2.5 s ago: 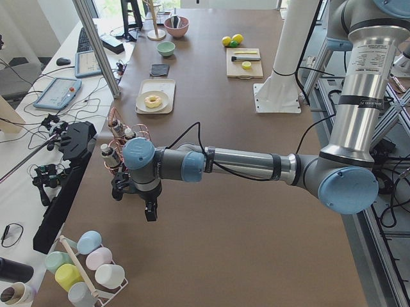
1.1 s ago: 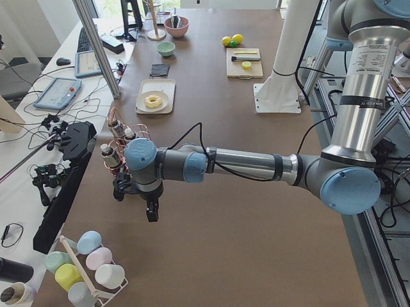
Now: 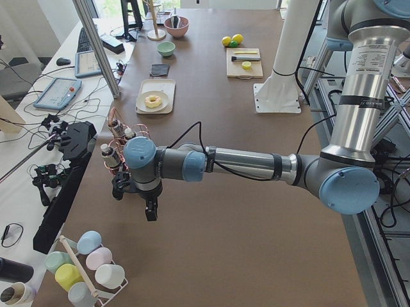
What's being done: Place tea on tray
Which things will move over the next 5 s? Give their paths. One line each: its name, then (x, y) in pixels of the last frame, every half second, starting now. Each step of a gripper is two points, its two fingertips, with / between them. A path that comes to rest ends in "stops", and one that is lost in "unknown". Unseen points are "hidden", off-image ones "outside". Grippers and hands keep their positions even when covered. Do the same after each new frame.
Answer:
robot's left gripper: (154, 217)/(156, 194) (154, 217)/(155, 194) (154, 218)/(156, 195) (154, 216)/(156, 193) (148, 198)/(153, 176) (145, 164)/(155, 146) (148, 139)/(156, 121) (151, 129)/(159, 113) (152, 129)/(157, 115) (144, 131)/(149, 118) (132, 137)/(138, 124)

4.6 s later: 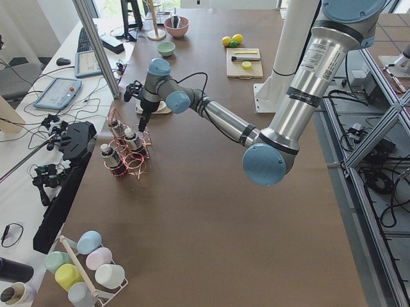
tea bottle with white cap: (135, 143) (135, 143) (135, 143) (135, 143) (135, 143) (135, 143) (135, 143) (134, 144) (132, 142) (132, 135) (130, 126)
robot's left gripper: (141, 132)/(146, 119) (129, 138)/(135, 125) (126, 139)/(132, 128) (123, 137)/(129, 127) (124, 137)/(129, 127) (124, 138)/(130, 128) (127, 139)/(132, 129) (128, 137)/(130, 132) (123, 136)/(125, 130) (123, 123)/(126, 118) (119, 110)/(122, 105)

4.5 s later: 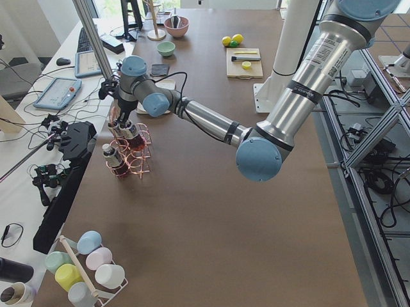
tea bottle with white cap: (132, 135) (130, 125) (134, 114) (166, 93) (181, 85) (195, 76) (199, 79) (201, 82) (204, 85) stops
robot's left gripper: (123, 123)/(126, 117) (119, 110)/(122, 104) (134, 93)/(136, 88) (162, 81)/(164, 76) (183, 68)/(184, 64) (195, 65)/(195, 62) (198, 69)/(199, 66) (201, 74)/(201, 71) (202, 75)/(203, 72) (203, 76)/(204, 70) (197, 73)/(199, 63)

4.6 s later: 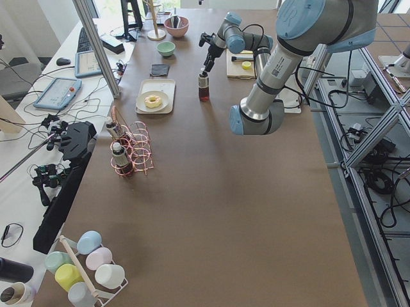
robot's left gripper: (203, 76)/(204, 68) (191, 73)/(194, 63) (167, 90)/(170, 81) (140, 121)/(145, 109) (126, 149)/(131, 136) (128, 186)/(130, 170) (146, 199)/(148, 179) (159, 205)/(161, 184) (160, 208)/(162, 186) stops
robot's right gripper: (200, 7)/(202, 3) (199, 5)/(200, 1) (192, 4)/(193, 1) (187, 13)/(189, 11) (186, 25)/(188, 22) (190, 39)/(192, 36) (196, 50)/(197, 46) (204, 60)/(205, 54) (209, 70)/(210, 62) (203, 75)/(203, 67) (201, 77)/(201, 70)

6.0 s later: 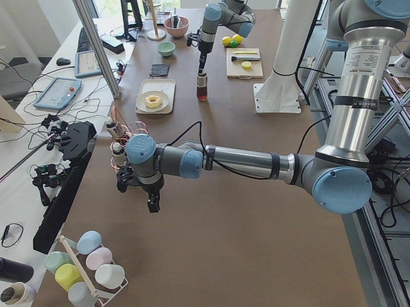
tea bottle with white cap: (202, 85) (187, 78) (172, 70) (158, 64) (156, 69) (156, 71) stops
robot's left gripper: (157, 209)/(159, 187) (157, 209)/(159, 187) (155, 207)/(158, 186) (154, 206)/(157, 185) (152, 205)/(155, 184) (149, 205)/(152, 184) (149, 208)/(152, 187) (149, 211)/(151, 190) stops
robot's right gripper: (200, 74)/(200, 71) (190, 61)/(191, 58) (167, 50)/(168, 47) (152, 53)/(154, 50) (151, 59)/(152, 56) (153, 64)/(154, 61) (154, 66)/(156, 62) (153, 59)/(156, 51) (157, 39)/(161, 32) (174, 22)/(176, 13) (191, 8)/outside

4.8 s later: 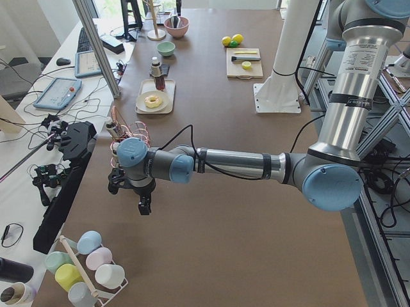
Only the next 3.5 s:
robot's left gripper: (149, 212)/(151, 190) (149, 213)/(152, 191) (151, 214)/(153, 192) (162, 216)/(162, 194) stops
robot's right gripper: (184, 14)/(183, 5) (198, 5)/outside (201, 5)/outside (200, 5)/outside stops

